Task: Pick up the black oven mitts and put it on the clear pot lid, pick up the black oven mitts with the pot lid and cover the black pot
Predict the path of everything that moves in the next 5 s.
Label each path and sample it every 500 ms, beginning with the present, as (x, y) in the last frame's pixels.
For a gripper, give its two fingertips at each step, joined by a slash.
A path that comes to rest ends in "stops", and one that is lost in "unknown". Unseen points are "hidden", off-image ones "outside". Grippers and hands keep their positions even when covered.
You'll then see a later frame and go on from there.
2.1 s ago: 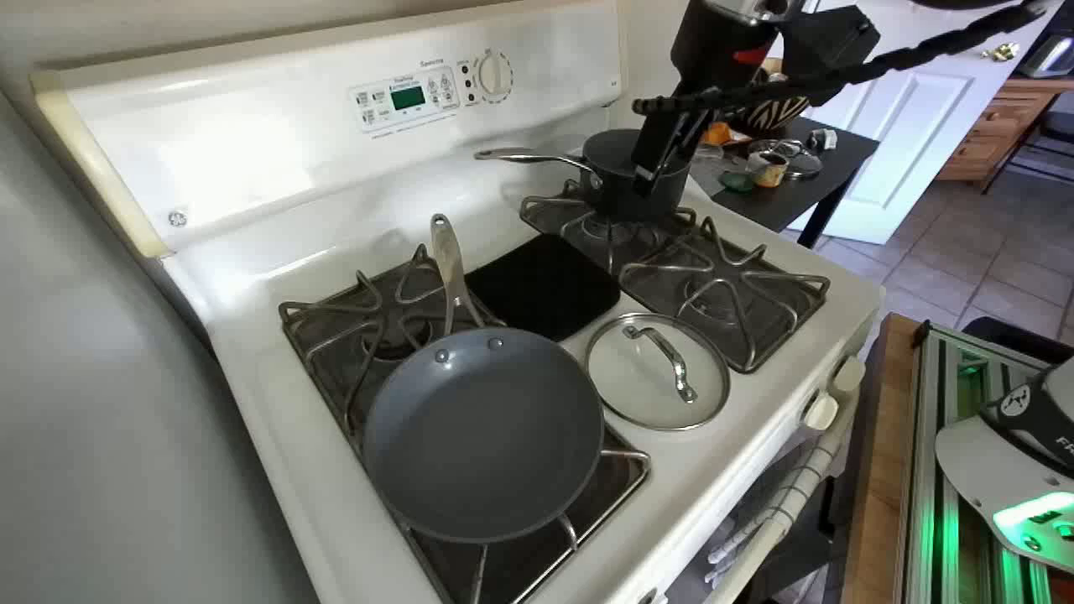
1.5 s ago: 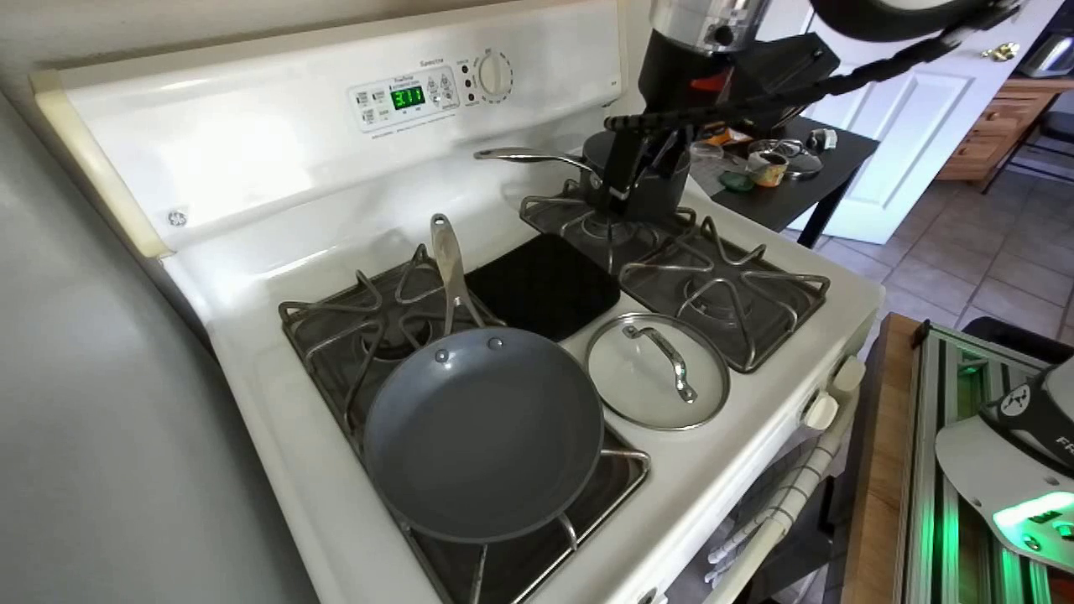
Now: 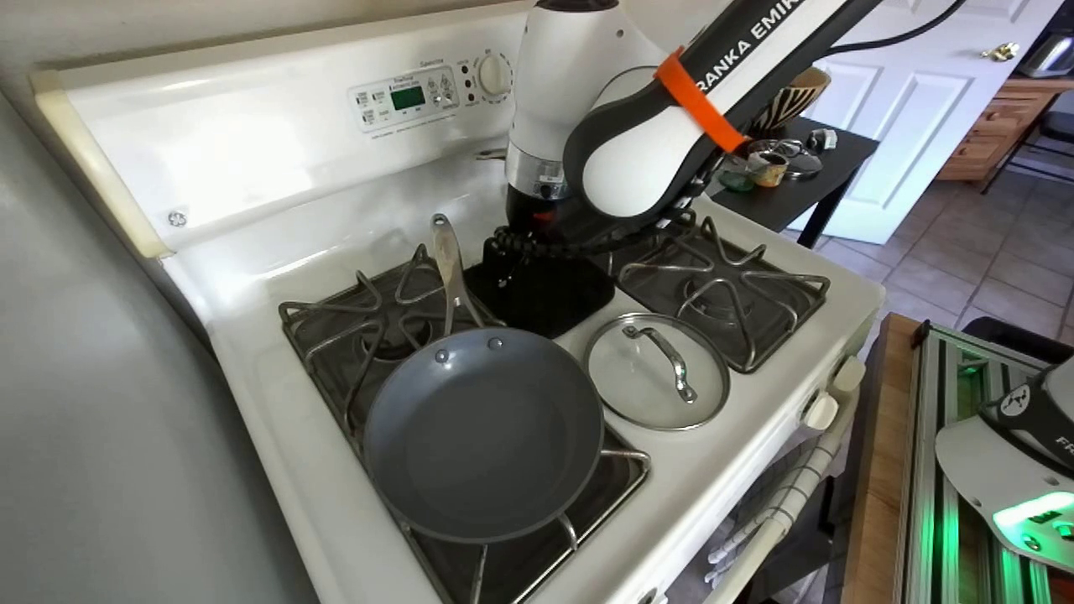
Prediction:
black oven mitt: (542, 287) (541, 283) (545, 282) (548, 282) (548, 282) (550, 282) (554, 281) (563, 278) (572, 274) (587, 278) (616, 298)
gripper: (540, 269)/(504, 293) (516, 276)/(506, 283) (516, 280)/(515, 280) (532, 267)/(510, 284) (552, 251)/(513, 283) (550, 259)/(519, 286) (545, 268)/(535, 276) (547, 272)/(543, 276) (557, 275)/(553, 279) (571, 269)/(567, 272) (606, 286)/(602, 290)

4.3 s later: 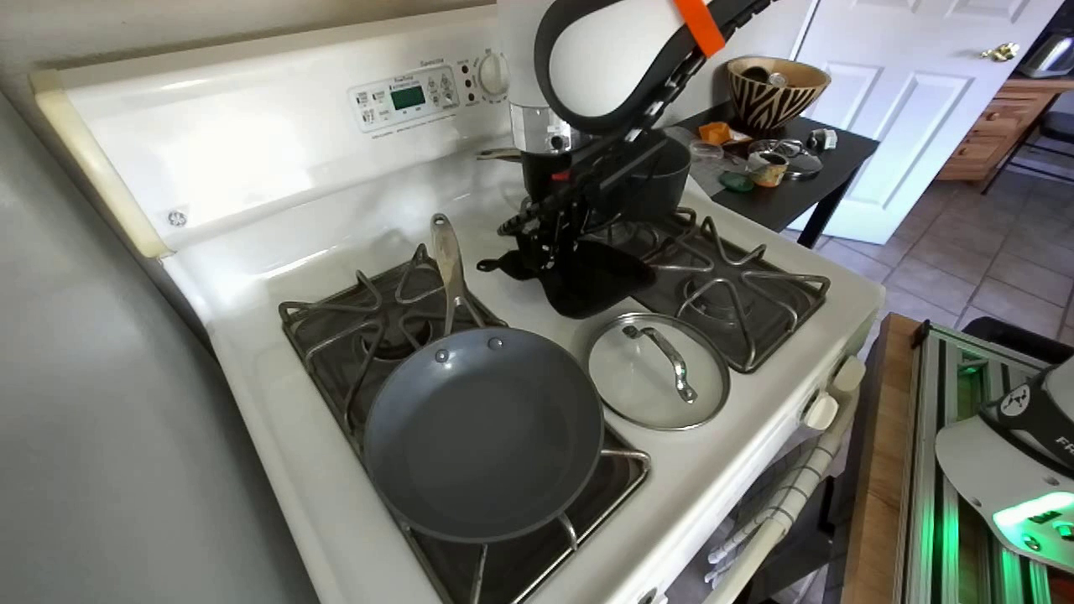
black oven mitt: (577, 272) (607, 292) (636, 311) (659, 327) (657, 327) (655, 328) (668, 338) (680, 349) (685, 352) stops
gripper: (565, 269)/(561, 273) (592, 278)/(588, 282) (625, 303)/(621, 307) (639, 320)/(635, 325) (648, 325)/(644, 329) (634, 314)/(629, 318) (654, 314)/(649, 318) (666, 322)/(657, 331) (676, 306)/(641, 339) (693, 309)/(657, 352) (697, 325)/(664, 370)

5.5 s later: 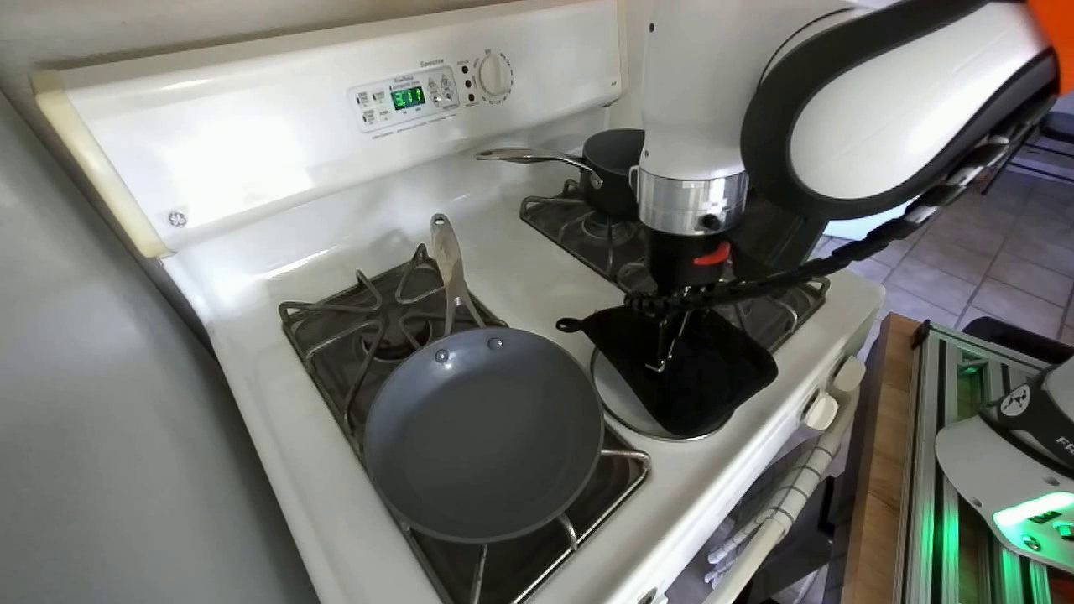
black oven mitt: (685, 359) (669, 361) (660, 357) (644, 339) (627, 321) (612, 297) (609, 244) (610, 189) (613, 143) (615, 128) (615, 129)
clear glass pot lid: (661, 381) (657, 381) (651, 377) (638, 358) (624, 342) (608, 318) (604, 272) (604, 219) (608, 170) (612, 152) (615, 151)
gripper: (689, 341)/(661, 379) (668, 359)/(658, 371) (658, 359)/(651, 368) (646, 342)/(638, 350) (631, 326)/(623, 333) (616, 306)/(608, 313) (615, 259)/(607, 264) (615, 198)/(605, 202) (620, 147)/(609, 149) (616, 135)/(604, 135) (612, 139)/(601, 139)

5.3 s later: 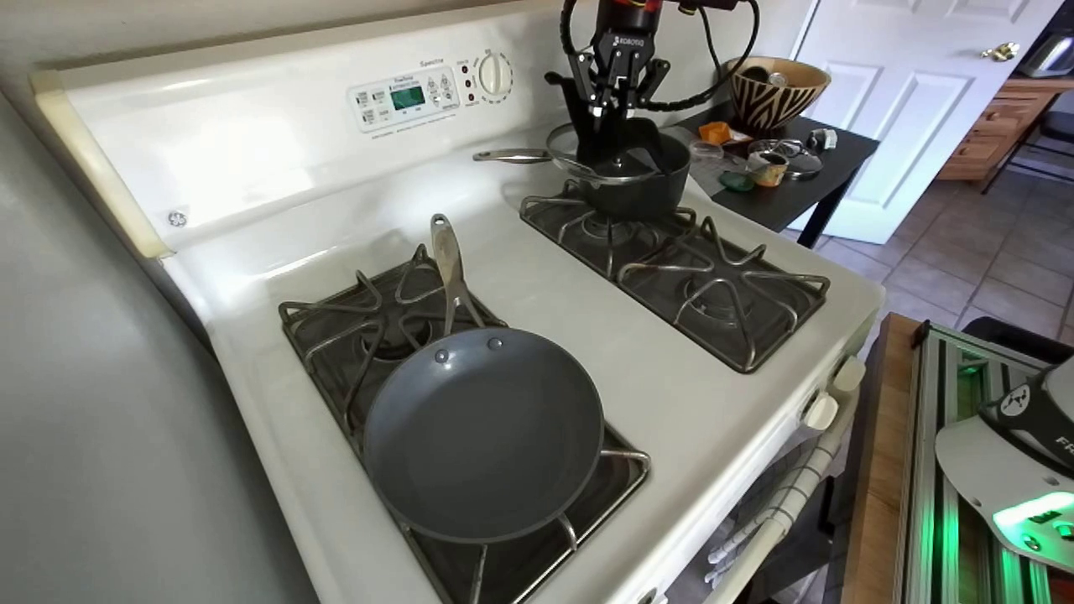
black oven mitt: (616, 129) (624, 130) (632, 130) (638, 131) stops
gripper: (614, 137)/(603, 137) (625, 135)/(614, 135) (635, 135)/(623, 135) (643, 136)/(631, 135) (645, 135)/(634, 134) (645, 135)/(634, 134) (646, 135)/(635, 134) (646, 138)/(634, 138) (655, 137)/(625, 136) (668, 126)/(612, 123) (663, 102)/(606, 99)

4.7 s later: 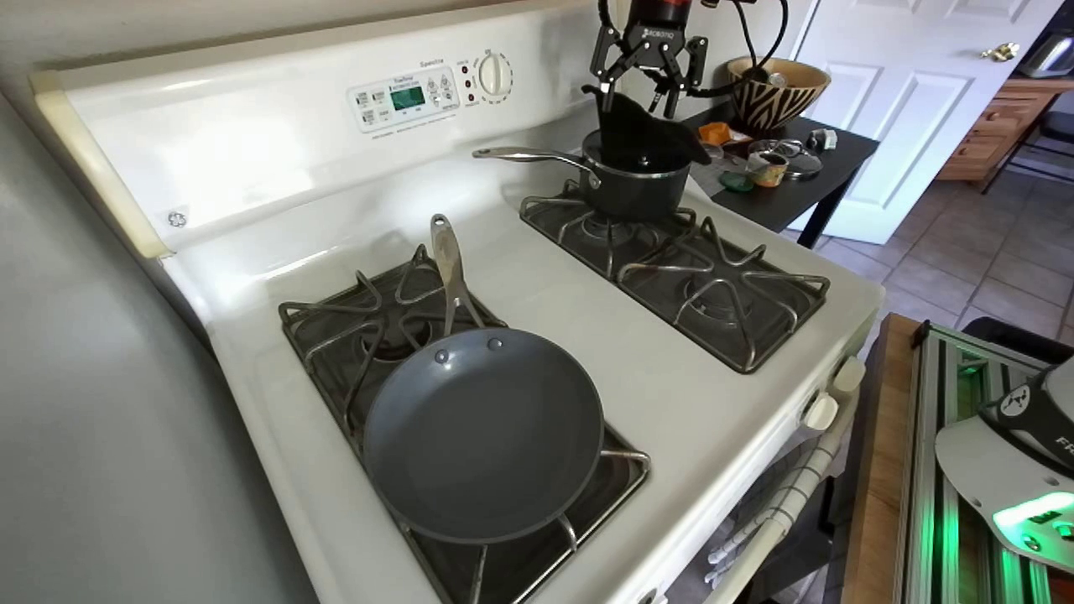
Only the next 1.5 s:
gripper: (666, 118)/(610, 114) (653, 74)/(598, 72) (654, 31)/(599, 33) (674, 7)/(616, 7)

